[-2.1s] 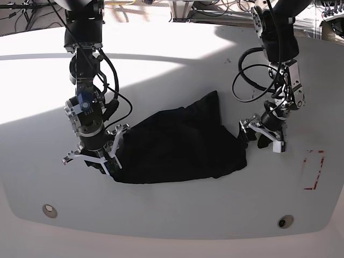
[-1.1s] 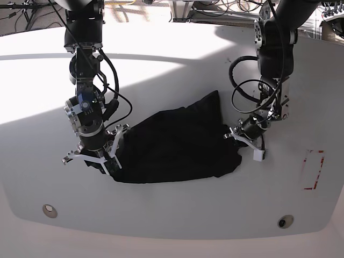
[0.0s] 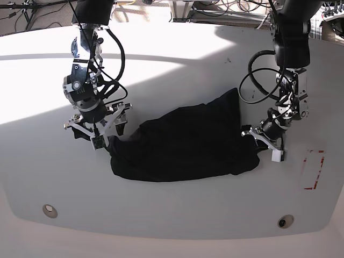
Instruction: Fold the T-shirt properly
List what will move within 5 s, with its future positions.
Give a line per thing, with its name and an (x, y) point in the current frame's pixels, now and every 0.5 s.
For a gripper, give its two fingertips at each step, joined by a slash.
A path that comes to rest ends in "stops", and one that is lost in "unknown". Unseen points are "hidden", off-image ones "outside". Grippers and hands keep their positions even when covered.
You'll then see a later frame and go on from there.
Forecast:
black T-shirt: (191, 144) (193, 144) (193, 144) (192, 144) (193, 144) (202, 163) (209, 188) (216, 213) (210, 222) (206, 179) (198, 149)
robot's left gripper: (248, 161)/(248, 161) (250, 158)/(250, 158) (251, 158)/(250, 158) (249, 158)/(248, 158) (260, 183)/(259, 182) (293, 210)/(292, 209) outside outside outside (293, 186)/(292, 186) (281, 124)/(280, 124)
robot's right gripper: (121, 137)/(99, 142) (119, 145)/(97, 151) (116, 152)/(100, 156) (113, 161)/(112, 162) (97, 162)/(96, 162) (85, 190)/(84, 190) (84, 254)/(82, 255) outside outside (83, 183)/(82, 183) (97, 129)/(96, 130)

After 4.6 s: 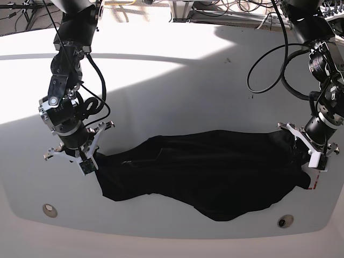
black T-shirt: (207, 169) (196, 144) (195, 134) (194, 124) (194, 115) (194, 111) stops
robot's left gripper: (290, 173)/(289, 173) (285, 114)/(284, 114) (286, 83)/(285, 83) (276, 65)/(275, 65) (279, 63)/(268, 59) (286, 66)/(267, 57) (294, 82)/(274, 69) (315, 112)/(293, 101) (331, 133)/(308, 124) (331, 132)/(309, 123) (330, 130)/(308, 122)
robot's right gripper: (89, 169)/(88, 170) (99, 122)/(98, 122) (100, 100)/(99, 101) (96, 87)/(95, 88) (96, 77)/(92, 79) (104, 69)/(86, 75) (95, 70)/(77, 70) (80, 69)/(65, 64) (84, 77)/(75, 71) (91, 85)/(84, 77) (105, 87)/(98, 81)

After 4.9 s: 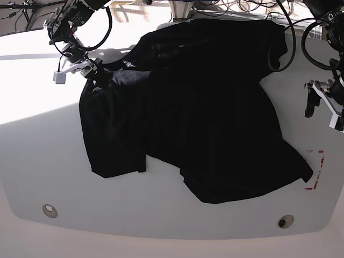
black T-shirt: (194, 109) (194, 109) (194, 108) (192, 108) (189, 108) (183, 107) (178, 107) (171, 106) (164, 106) (166, 130) (170, 147)
robot's left gripper: (331, 130)/(308, 121) (331, 132)/(308, 123) (329, 144)/(310, 141) (320, 159)/(303, 162) (314, 164)/(299, 173) (321, 158)/(304, 171) (297, 165)/(279, 176) (291, 166)/(278, 174) (281, 166)/(281, 166) (302, 186)/(301, 186) (308, 202)/(307, 202)
robot's right gripper: (103, 87)/(95, 80) (104, 82)/(103, 81) (103, 82)/(103, 82) (102, 91)/(102, 91) (94, 95)/(94, 95) (84, 96)/(83, 96) (83, 93)/(83, 92) (80, 95)/(79, 95) (69, 99)/(69, 99) (48, 139)/(48, 139) (41, 182)/(41, 182)

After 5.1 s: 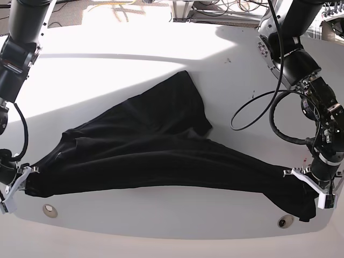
black T-shirt: (171, 149) (176, 218) (177, 235) (166, 203) (175, 157) (184, 112) (183, 106) (186, 101) (186, 101) (188, 100) (189, 100)
robot's left gripper: (308, 207)/(307, 207) outside outside (342, 230)/(341, 230) (318, 165)/(317, 165) (311, 112)/(310, 112) (306, 88)/(305, 88) (314, 74)/(298, 71) (317, 91)/(295, 86) (318, 147)/(297, 148) (296, 160)/(278, 163)
robot's right gripper: (40, 193)/(39, 193) outside outside (8, 231)/(7, 231) (26, 159)/(26, 159) (50, 106)/(50, 106) (61, 86)/(60, 86) (61, 85)/(61, 85) (61, 89)/(61, 89) (65, 95)/(65, 95) (66, 97)/(66, 97)

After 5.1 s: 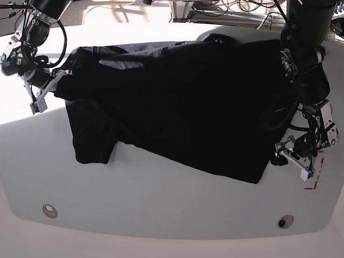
black T-shirt: (190, 100) (190, 100) (190, 100) (190, 100) (192, 103) (196, 118) (189, 174) (183, 223) (199, 239) (185, 216) (181, 180)
robot's left gripper: (292, 162)/(275, 165) (272, 164)/(255, 168) (253, 166)/(237, 169) (250, 161)/(250, 161) (281, 174)/(280, 174) (302, 196)/(301, 196) (330, 250)/(329, 250) outside outside (342, 256)/(342, 256) (323, 189)/(323, 189)
robot's right gripper: (66, 96)/(66, 96) (66, 96)/(66, 96) (66, 99)/(65, 99) (64, 103)/(63, 103) (50, 117)/(50, 117) (47, 144)/(46, 145) (38, 202)/(38, 202) outside outside (19, 238)/(19, 238) (41, 157)/(41, 157)

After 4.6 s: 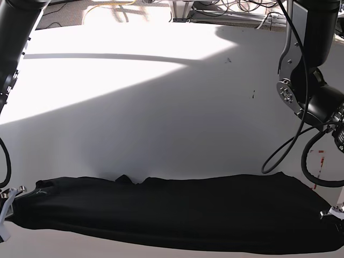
black T-shirt: (185, 211) (180, 175) (175, 138) (177, 129) (177, 119) (176, 112) (176, 108) (176, 106) (176, 107) (172, 105) (167, 102)
robot's left gripper: (341, 247)/(340, 247) (322, 182)/(322, 182) (319, 144)/(319, 144) (318, 123)/(317, 123) (315, 100)/(315, 100) (308, 98)/(308, 98) (320, 108)/(300, 106) (321, 128)/(299, 125) (304, 107)/(290, 105) (309, 83)/(296, 81) (302, 66)/(289, 61)
robot's right gripper: (22, 226)/(21, 227) (45, 150)/(44, 150) (56, 120)/(55, 120) (68, 94)/(67, 94) (77, 68)/(77, 68) (86, 50)/(76, 56) (99, 57)/(80, 70) (105, 68)/(96, 73) (102, 61)/(98, 63) (97, 61)/(93, 63) (80, 60)/(77, 62)

